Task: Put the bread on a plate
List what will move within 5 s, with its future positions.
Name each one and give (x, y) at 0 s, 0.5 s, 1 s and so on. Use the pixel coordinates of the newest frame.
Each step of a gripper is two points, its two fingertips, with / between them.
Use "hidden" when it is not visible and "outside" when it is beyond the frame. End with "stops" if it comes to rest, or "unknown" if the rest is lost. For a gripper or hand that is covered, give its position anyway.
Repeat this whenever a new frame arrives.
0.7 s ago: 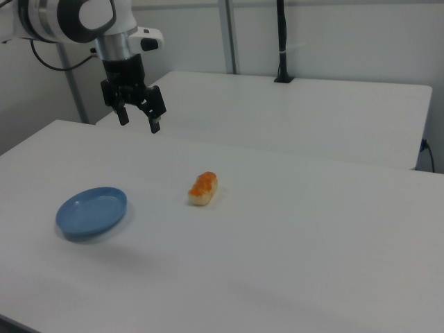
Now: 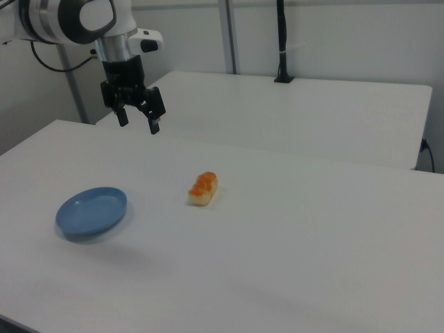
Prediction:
orange-topped bread roll: (203, 189) (203, 189) (203, 189) (203, 189) (204, 189) (205, 189) (206, 189) (202, 183) (195, 170) (177, 155) (132, 163)
gripper: (157, 132)/(129, 125) (157, 132)/(130, 125) (158, 133)/(131, 127) (185, 142)/(158, 137) (208, 164)/(183, 159) (216, 182)/(191, 179) (225, 196)/(202, 193) (209, 193)/(200, 192) (210, 173)/(200, 172) (187, 159)/(177, 159) (140, 169)/(130, 169)

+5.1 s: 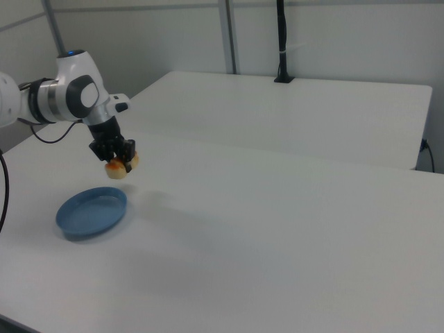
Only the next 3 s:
orange-topped bread roll: (122, 164) (104, 179) (86, 193) (85, 200) (85, 206) stops
gripper: (132, 171)/(122, 171) (104, 183)/(93, 183) (97, 199)/(87, 199) (103, 198)/(81, 196) (108, 187)/(85, 184) (131, 150)/(108, 146) (170, 140)/(144, 134)

